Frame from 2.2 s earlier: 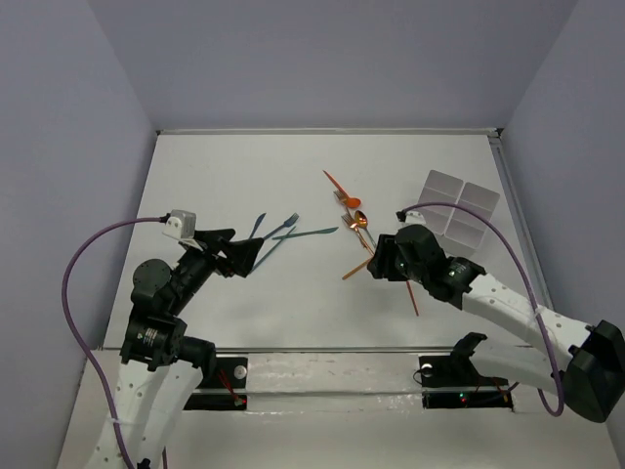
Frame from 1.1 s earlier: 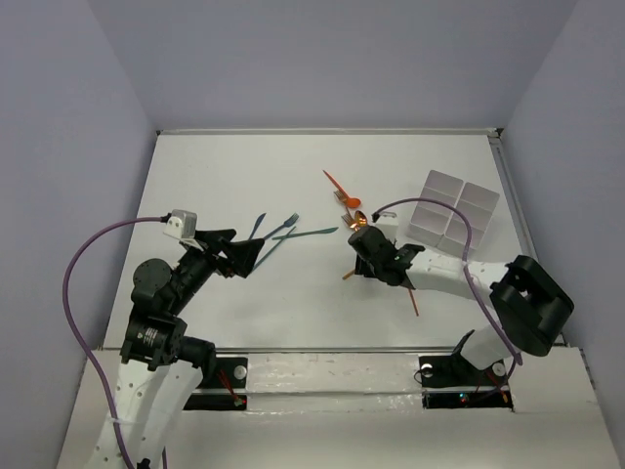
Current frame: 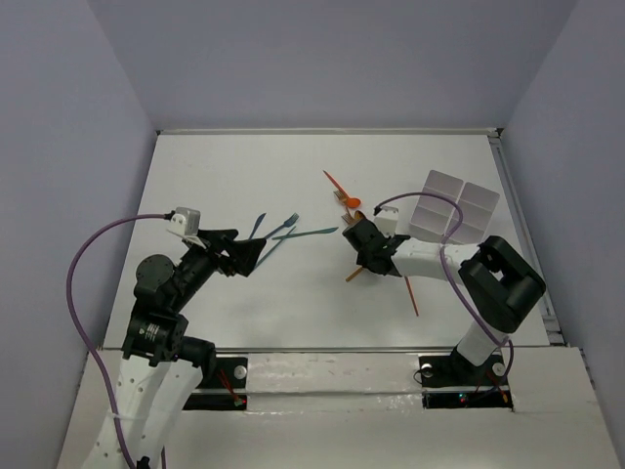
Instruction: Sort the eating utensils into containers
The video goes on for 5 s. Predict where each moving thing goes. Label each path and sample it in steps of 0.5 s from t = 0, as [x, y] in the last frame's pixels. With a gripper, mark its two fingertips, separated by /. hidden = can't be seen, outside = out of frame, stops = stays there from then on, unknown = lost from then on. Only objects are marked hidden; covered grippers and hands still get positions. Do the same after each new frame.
light orange chopstick: [372, 260] [374, 258] [391, 232] [433, 179] [456, 155] [454, 158] [452, 160] hidden hidden [454, 196] [454, 196]
robot's right gripper: [367, 255]/[377, 257] [373, 255]/[374, 255] [379, 239]/[379, 239] [452, 166]/[452, 166] [464, 145]/[464, 145] [458, 149]/[458, 149] [445, 154]/[460, 159] [435, 174]/[452, 181] [407, 255]/[421, 259] [399, 267]/[412, 269] [399, 260]/[404, 260]

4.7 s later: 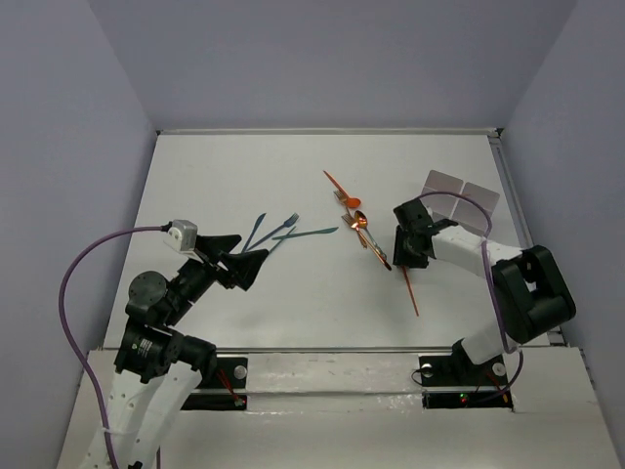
red-orange chopstick: [407, 283] [402, 282] [400, 273] [424, 203] hidden hidden [453, 190] [455, 193] stops
robot's left gripper: [241, 235]/[267, 248] [241, 235]/[266, 248] [240, 235]/[266, 248] [240, 235]/[266, 248] [241, 235]/[266, 248] [241, 235]/[267, 247] [242, 235]/[267, 247] [243, 235]/[269, 246] [225, 233]/[254, 236] stops
robot's right gripper: [399, 264]/[409, 265] [397, 257]/[403, 257] [398, 254]/[398, 254] [431, 168]/[431, 168] [475, 118]/[475, 118] [472, 130]/[472, 130] [453, 140]/[471, 146] [367, 161]/[381, 159] [287, 241]/[309, 237] [275, 242]/[294, 243] [280, 241]/[288, 241]

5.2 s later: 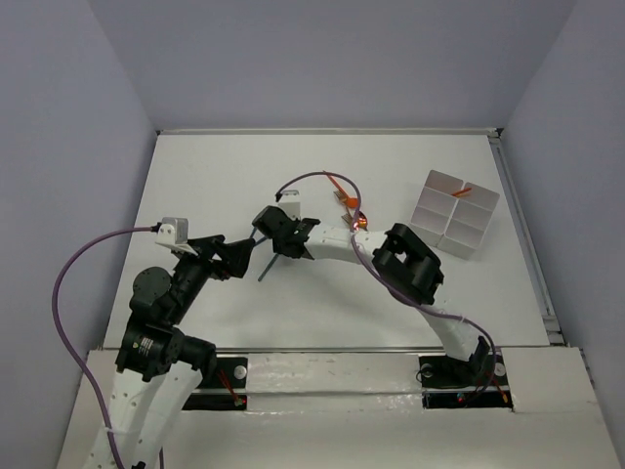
teal chopstick: [277, 253] [304, 266] [339, 277] hidden hidden hidden hidden [453, 191] stops
robot's right gripper: [283, 241]/[289, 241] [302, 252]/[302, 252] [345, 235]/[345, 235] [471, 137]/[471, 137] [473, 127]/[473, 127] [465, 140]/[465, 140] [454, 135]/[467, 139] [335, 194]/[343, 192] [289, 221]/[299, 218] [269, 232]/[282, 228] [267, 230]/[283, 227]

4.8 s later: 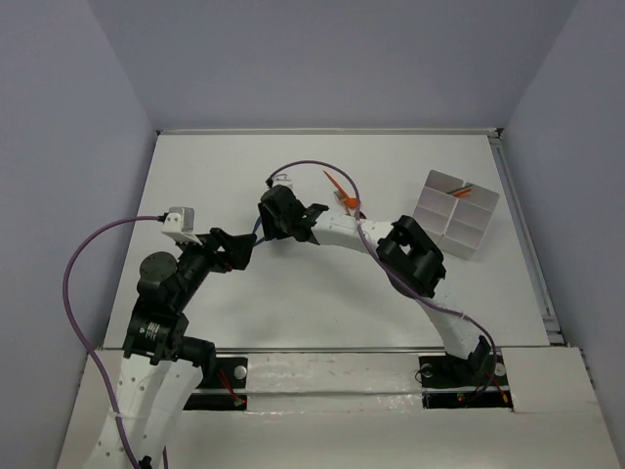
blue plastic fork: [274, 231] [274, 228] [278, 224] [286, 224] [351, 182] [433, 187] [448, 189] [445, 191] [441, 193] [403, 276] [400, 280]
robot's right gripper: [267, 230]/[283, 226] [267, 225]/[280, 224] [278, 218]/[280, 218] [285, 218]/[286, 218] [333, 169]/[333, 169] [448, 186]/[448, 187] [454, 181]/[454, 181] [445, 184]/[445, 184] [441, 182]/[448, 185] [440, 170]/[451, 175] [400, 214]/[415, 218]

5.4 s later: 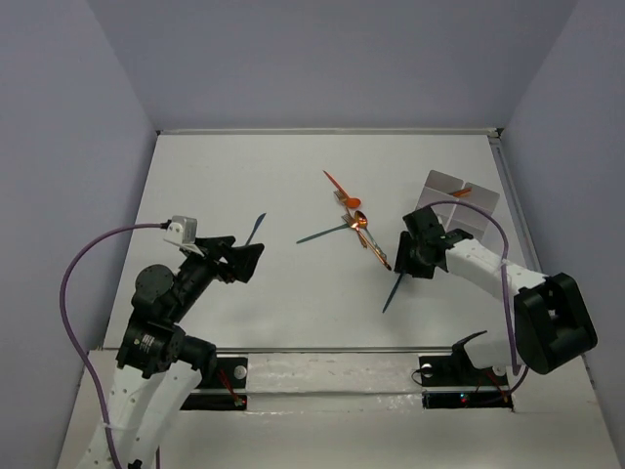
blue plastic fork: [397, 285] [402, 285] [413, 252] [430, 201] [433, 196] [429, 201] [418, 207] hidden hidden hidden hidden
robot's right gripper: [397, 270]/[412, 274] [402, 276]/[406, 277] [411, 252]/[411, 252] [440, 182]/[440, 182] [440, 187]/[440, 187] [439, 193]/[439, 193] [427, 194]/[439, 197] [372, 207]/[381, 205] [354, 231]/[363, 228] [356, 230]/[361, 229] [357, 225]/[357, 225]

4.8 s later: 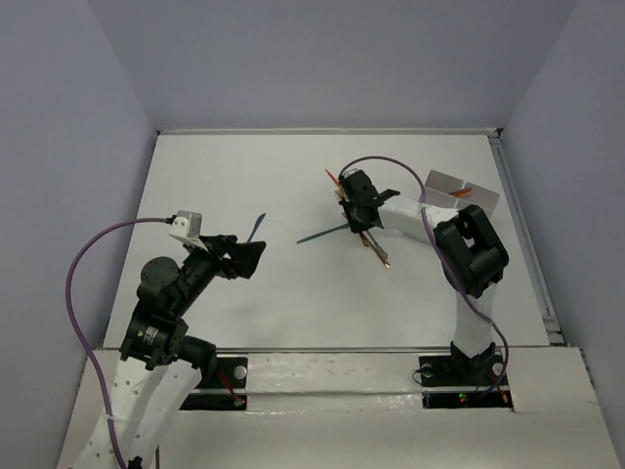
shiny copper fork: [366, 239] [367, 228] [374, 209] [412, 190] [437, 186] [433, 197] [422, 207] [411, 213] [411, 213] hidden hidden
robot's right gripper: [357, 226]/[358, 226] [358, 225]/[358, 225] [372, 193]/[372, 193] [430, 170]/[430, 170] [443, 163]/[443, 163] [439, 185]/[439, 185] [428, 187]/[438, 189] [371, 194]/[379, 193] [343, 210]/[349, 209] [352, 209]/[356, 208] [348, 204]/[350, 203]

